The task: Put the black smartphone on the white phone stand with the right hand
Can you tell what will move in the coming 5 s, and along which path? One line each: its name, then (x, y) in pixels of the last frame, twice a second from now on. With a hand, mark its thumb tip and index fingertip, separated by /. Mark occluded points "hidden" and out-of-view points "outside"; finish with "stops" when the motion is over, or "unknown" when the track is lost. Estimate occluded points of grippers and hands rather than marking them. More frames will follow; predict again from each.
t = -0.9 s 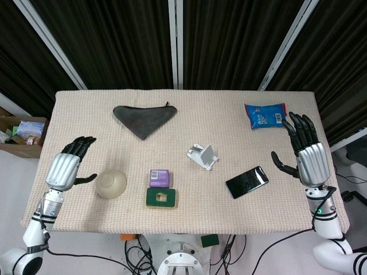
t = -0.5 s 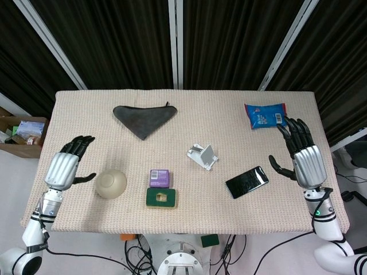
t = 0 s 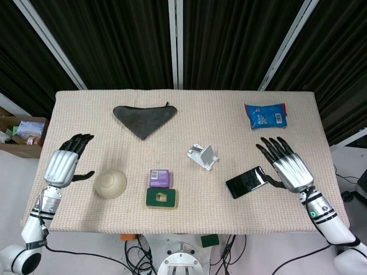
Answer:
black smartphone: (247, 182) (247, 182) (247, 182) (248, 183) (248, 183) (246, 183) (245, 182) (250, 176) (242, 165) (227, 156) (216, 151)
left robot hand: (94, 172)/(93, 136) (93, 175)/(94, 139) (91, 175)/(90, 139) (88, 175)/(87, 139) (86, 175)/(86, 139) (86, 175)/(86, 139) (86, 175)/(86, 139) (86, 176)/(85, 140) stops
right robot hand: (265, 176)/(256, 145) (263, 198)/(243, 173) (253, 199)/(234, 174) (246, 198)/(231, 176) (245, 196)/(232, 178) (242, 196)/(230, 177) (241, 195)/(231, 176) (245, 187)/(238, 165) (237, 175)/(237, 152) (224, 165)/(228, 142) (214, 159)/(220, 137)

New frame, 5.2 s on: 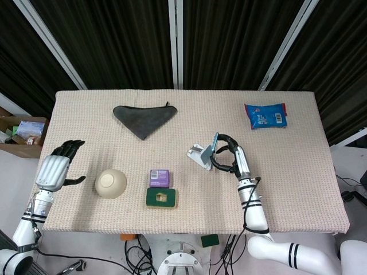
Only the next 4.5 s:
black smartphone: (213, 150) (210, 149) (208, 150) (206, 151) (206, 150) (207, 150) (204, 150) stops
left robot hand: (85, 177)/(84, 142) (83, 178)/(83, 142) (82, 178)/(82, 142) (81, 178)/(81, 143) (80, 179)/(79, 143) (80, 179)/(79, 143) (79, 179)/(78, 143) (78, 178)/(76, 143) (73, 181)/(71, 145) (68, 186)/(63, 150)
right robot hand: (211, 158)/(218, 136) (209, 157)/(215, 137) (206, 156)/(212, 137) (203, 158)/(208, 138) (203, 156)/(208, 137) (204, 157)/(208, 137) (201, 161)/(209, 135) (206, 165)/(218, 132) (250, 180)/(259, 145) (316, 203)/(317, 168)

